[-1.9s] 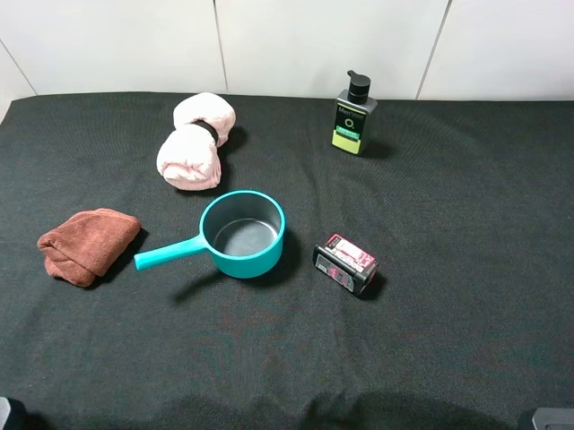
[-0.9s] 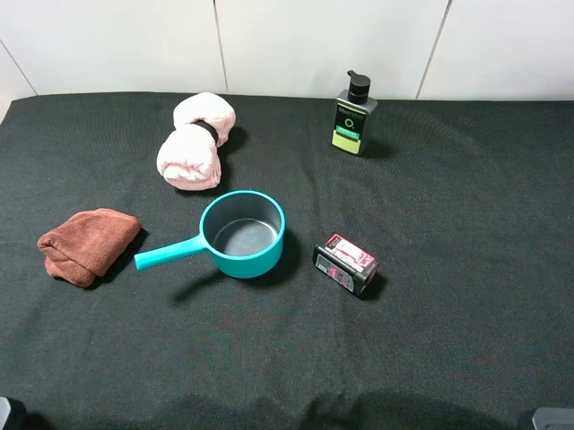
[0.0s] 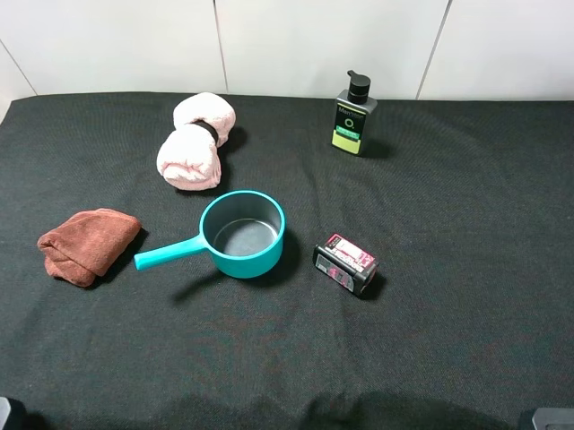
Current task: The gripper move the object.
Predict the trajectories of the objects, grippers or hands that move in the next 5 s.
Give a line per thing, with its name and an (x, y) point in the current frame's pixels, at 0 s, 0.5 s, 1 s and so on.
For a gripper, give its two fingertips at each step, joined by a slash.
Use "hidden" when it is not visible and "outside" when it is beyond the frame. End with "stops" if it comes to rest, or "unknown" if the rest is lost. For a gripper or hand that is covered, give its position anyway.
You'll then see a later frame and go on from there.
black robot gripper: outside outside (544, 92)/(546, 90) (472, 79)/(475, 76) (423, 73)/(426, 70) (390, 73)/(393, 70) (369, 85)/(372, 82) (354, 99)/(364, 93) (343, 116)/(362, 99) (339, 129)/(362, 103) (338, 135)/(362, 106)

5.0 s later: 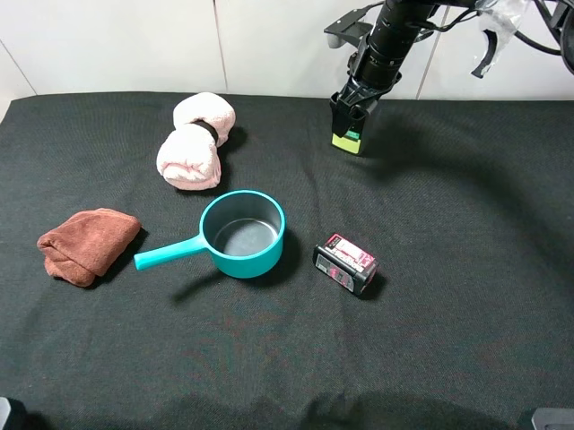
dark pump bottle with green label: (354, 117) (354, 117) (354, 117) (354, 117) (355, 117) (359, 110) (371, 93) (383, 76) (406, 61) (441, 60) (487, 71)
black robot gripper: (338, 135)/(362, 106) (338, 134)/(362, 106) (338, 133)/(362, 105) (341, 131)/(362, 106) (345, 126)/(360, 109) (351, 117)/(363, 104) (362, 99)/(376, 85) (374, 81)/(389, 67) (394, 66)/(412, 53) (427, 63)/(447, 51) (471, 73)/(493, 62)

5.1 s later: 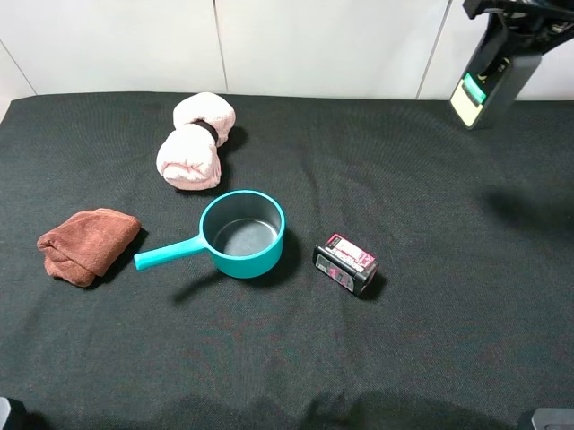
dark pump bottle with green label: (498, 74) (521, 93) (457, 115) (394, 126) (344, 127) (284, 109) (247, 120) (240, 144) (241, 155) (245, 157) (247, 163)
black robot gripper: (482, 76)/(504, 64) (503, 96)/(528, 82) (441, 120)/(465, 104) (379, 133)/(402, 116) (329, 134)/(352, 117) (270, 117)/(292, 101) (234, 128)/(255, 112) (229, 153)/(249, 138) (230, 167)/(250, 152) (234, 169)/(254, 153) (238, 175)/(256, 159)

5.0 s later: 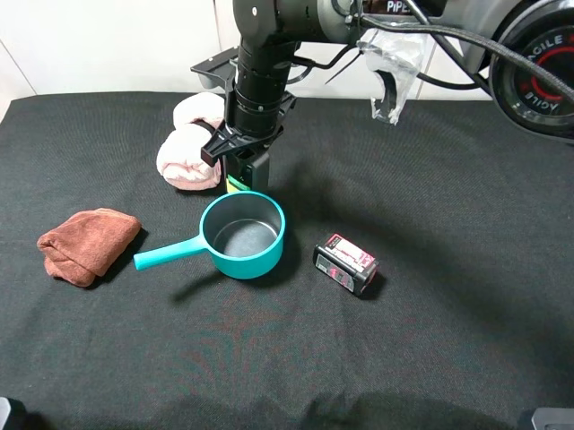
black robot gripper: (238, 175)/(256, 159) (238, 175)/(256, 159) (224, 178)/(263, 149) (256, 134)/(303, 105) (289, 89)/(343, 62) outside (510, 20)/(571, 0) outside outside outside outside

